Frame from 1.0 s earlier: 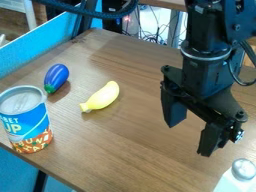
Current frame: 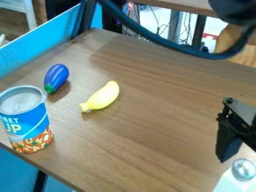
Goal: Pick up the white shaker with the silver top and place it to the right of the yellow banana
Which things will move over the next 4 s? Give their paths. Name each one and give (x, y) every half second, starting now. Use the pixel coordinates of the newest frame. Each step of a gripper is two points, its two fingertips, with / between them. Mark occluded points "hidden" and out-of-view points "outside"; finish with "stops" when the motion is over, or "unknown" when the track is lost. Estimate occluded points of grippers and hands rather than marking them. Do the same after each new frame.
white shaker with silver top: (236, 188) (239, 190) (240, 190) (220, 164) (182, 113) (148, 91) (144, 94) (141, 94) (138, 95)
black robot gripper: (228, 160)/(255, 190) (228, 174)/(255, 190) (230, 176)/(255, 190) (207, 151)/(230, 175) (166, 102)/(186, 120) (136, 84)/(151, 96) (130, 83)/(145, 94) (119, 75)/(138, 87) (108, 67)/(130, 80)

